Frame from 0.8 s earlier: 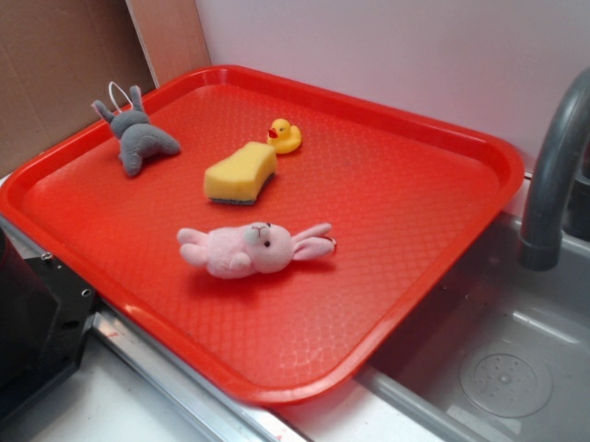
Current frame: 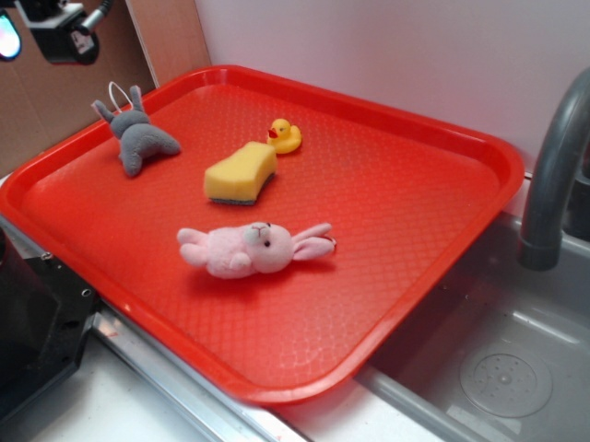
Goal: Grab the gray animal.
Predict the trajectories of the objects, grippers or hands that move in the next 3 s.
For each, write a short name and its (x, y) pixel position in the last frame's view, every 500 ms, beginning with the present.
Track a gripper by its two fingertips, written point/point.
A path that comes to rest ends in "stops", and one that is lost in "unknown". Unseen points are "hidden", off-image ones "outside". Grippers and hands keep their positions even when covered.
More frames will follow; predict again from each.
gray plush bunny: (138, 135) (138, 135) (138, 135) (134, 141) (131, 131) (79, 98) (48, 78)
robot's right gripper: (10, 58)/(76, 63) (20, 74)/(93, 69) (45, 91)/(114, 84) (106, 143)/(167, 134) (111, 146)/(157, 146) (80, 133)/(124, 137) (58, 44)/(105, 51)

